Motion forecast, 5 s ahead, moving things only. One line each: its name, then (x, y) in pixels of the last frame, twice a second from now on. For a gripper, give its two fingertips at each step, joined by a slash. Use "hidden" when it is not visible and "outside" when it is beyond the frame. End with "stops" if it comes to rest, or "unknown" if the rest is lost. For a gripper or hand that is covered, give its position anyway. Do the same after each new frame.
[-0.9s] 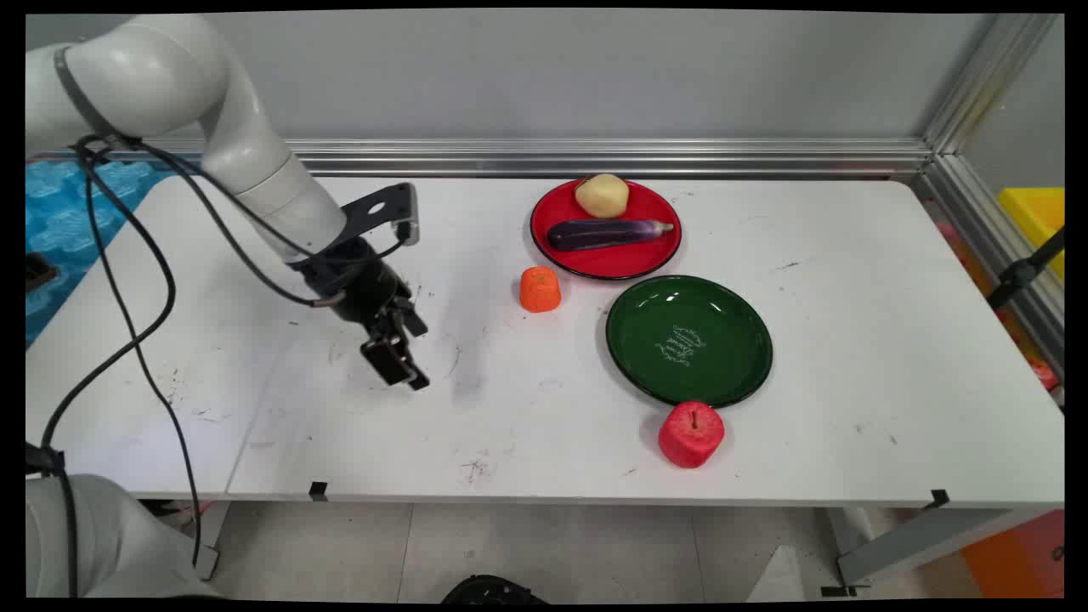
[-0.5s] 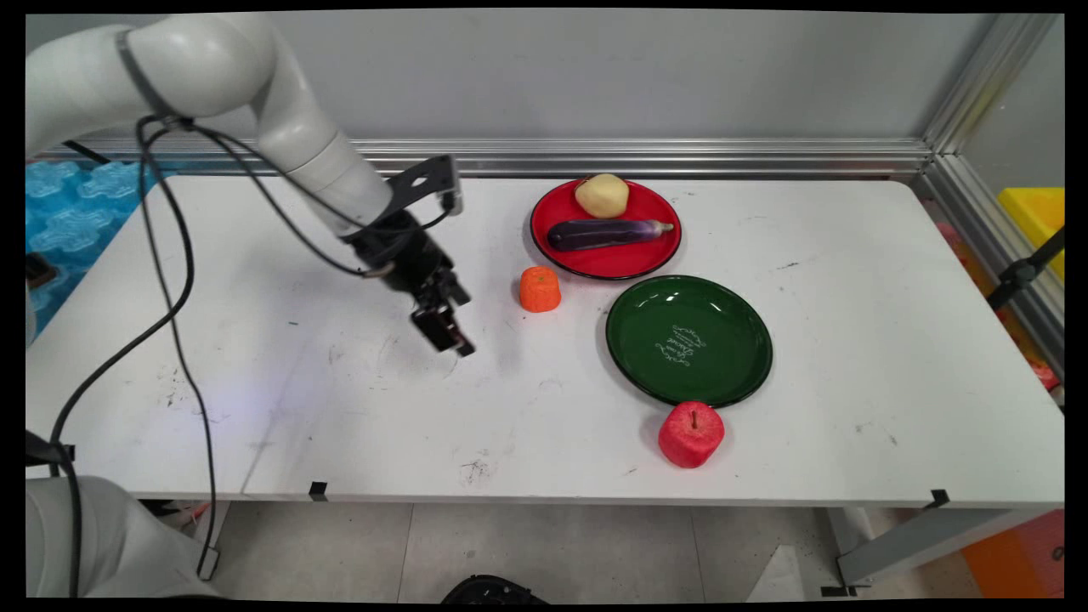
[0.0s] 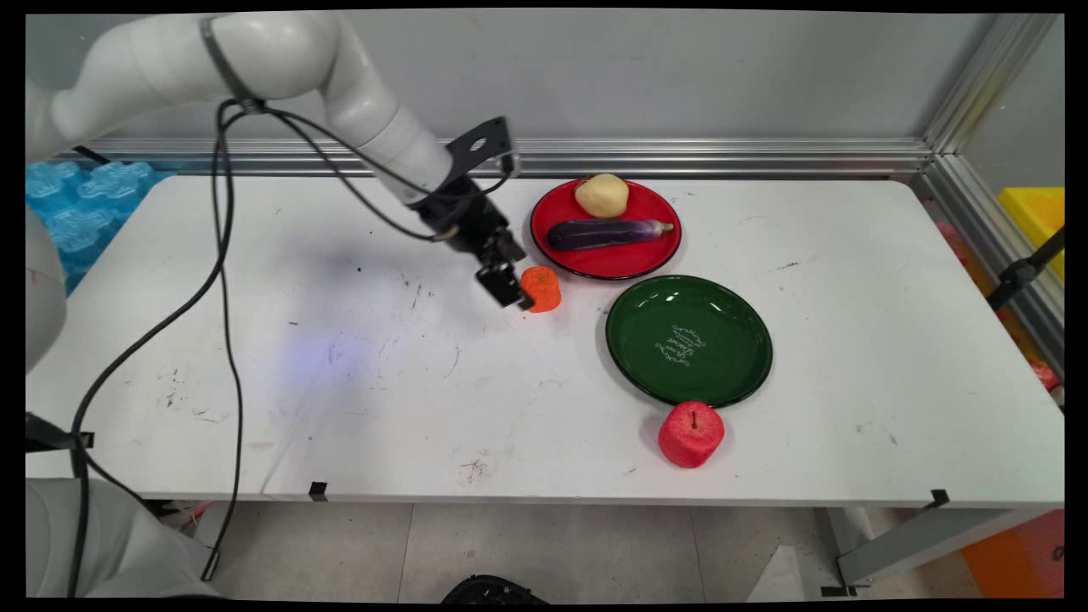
purple eggplant: (607, 233) (607, 233) (607, 233) (607, 233) (607, 233) (610, 230) (616, 226) (616, 236) (591, 265) (568, 287) (553, 301)
black robot gripper: (527, 304)/(520, 255) (562, 272)/(555, 228) (588, 248)/(581, 206) (599, 245)/(593, 203) (605, 242)/(599, 213) (610, 238)/(605, 217) (615, 232)/(611, 215) (613, 244)/(609, 227) (588, 272)/(585, 255) (565, 293)/(562, 276) (548, 307)/(546, 290)

